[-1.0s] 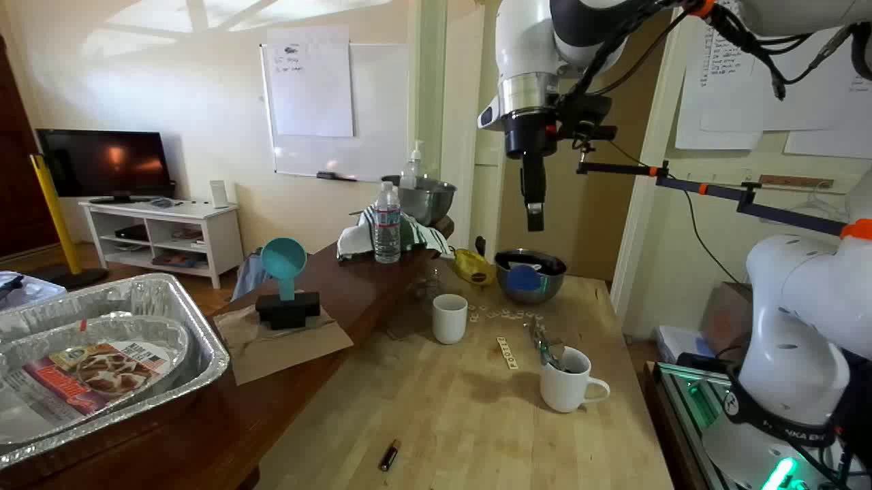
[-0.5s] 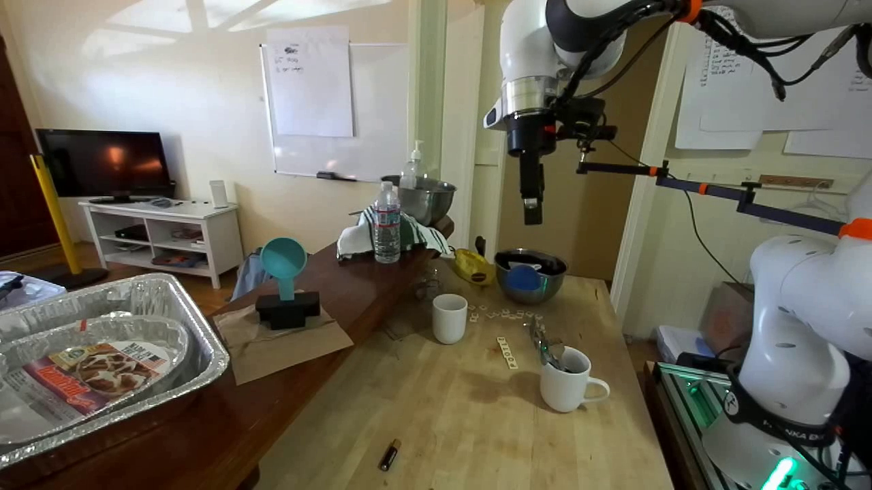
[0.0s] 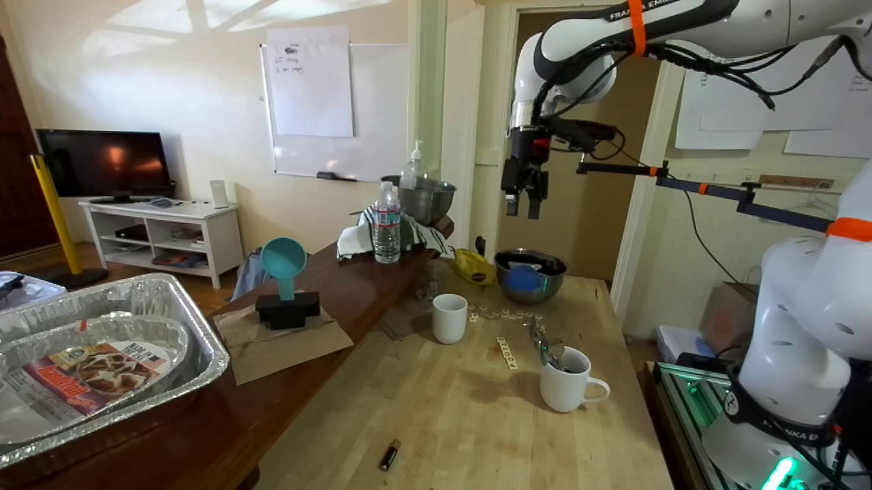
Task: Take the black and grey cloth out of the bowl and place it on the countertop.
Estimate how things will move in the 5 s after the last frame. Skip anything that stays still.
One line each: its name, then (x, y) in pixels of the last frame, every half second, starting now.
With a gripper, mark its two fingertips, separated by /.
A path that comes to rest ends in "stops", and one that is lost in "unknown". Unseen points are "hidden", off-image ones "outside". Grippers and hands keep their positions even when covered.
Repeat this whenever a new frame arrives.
black and grey quilted cloth: (526, 263) (526, 263) (526, 263) (526, 263) (526, 263) (526, 263) (526, 263) (524, 256) (519, 242) (511, 224) (502, 207)
gripper: (533, 220)/(513, 217) (520, 222)/(496, 224) (523, 225)/(499, 230) (521, 224)/(497, 229) (527, 234)/(504, 242) (527, 247)/(513, 255) (528, 253)/(519, 259) (524, 256)/(523, 257) (520, 220)/(518, 221) (518, 192)/(517, 192) (512, 187)/(510, 188)

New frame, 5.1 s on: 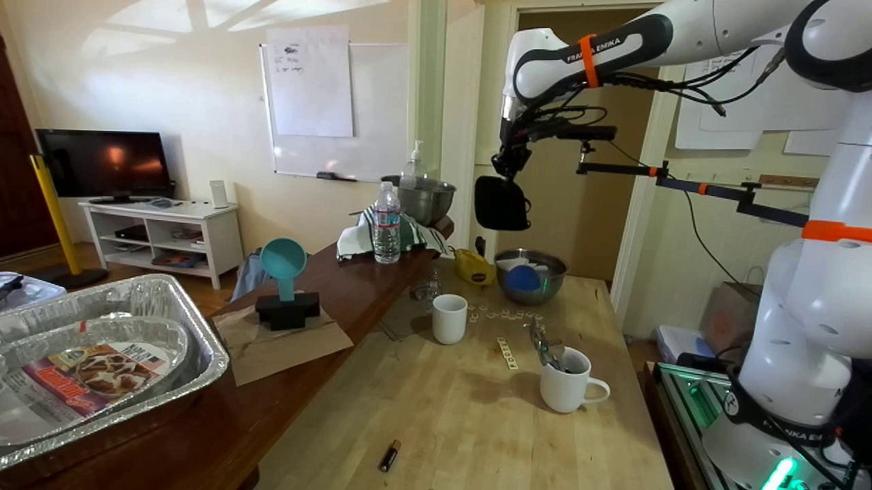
black and grey quilted cloth: (501, 204) (484, 212) (467, 219) (442, 225) (390, 218) (352, 216) (337, 219) (324, 241) (325, 276) stops
gripper: (509, 187)/(507, 188) (482, 197)/(481, 199) (481, 200)/(480, 202) (462, 201)/(461, 203) (410, 196)/(410, 198) (370, 194)/(370, 197) (362, 198)/(362, 201) (349, 219)/(349, 223) (350, 242)/(350, 262) (363, 250)/(366, 289) (377, 278)/(385, 315)

